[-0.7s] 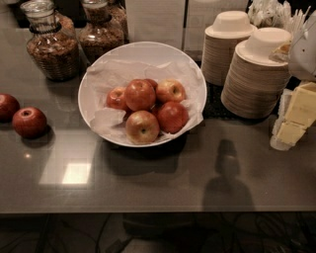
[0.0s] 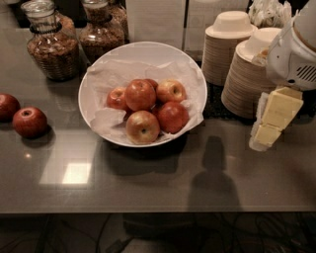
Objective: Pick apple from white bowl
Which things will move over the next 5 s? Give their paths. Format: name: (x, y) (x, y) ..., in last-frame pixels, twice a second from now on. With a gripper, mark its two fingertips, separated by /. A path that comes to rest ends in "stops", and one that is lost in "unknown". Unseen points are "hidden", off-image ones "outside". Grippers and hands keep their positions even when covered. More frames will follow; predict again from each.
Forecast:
gripper with yellow fingers: (257, 148)/(254, 60) (235, 146)/(231, 57) (214, 143)/(207, 54) (196, 133)/(197, 50) (178, 124)/(187, 47) (160, 119)/(173, 48) (144, 120)/(161, 51) (134, 124)/(152, 57) (129, 126)/(148, 64) (128, 125)/(147, 65) (128, 122)/(144, 70)

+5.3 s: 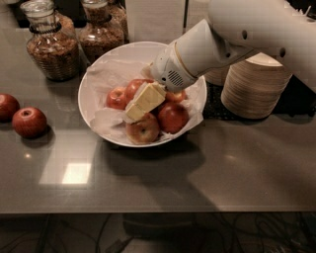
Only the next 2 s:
gripper with yellow fingers: (127, 120)/(142, 74) (130, 111)/(139, 80) (131, 108)/(138, 82) (130, 107)/(137, 80) (129, 104)/(136, 77)

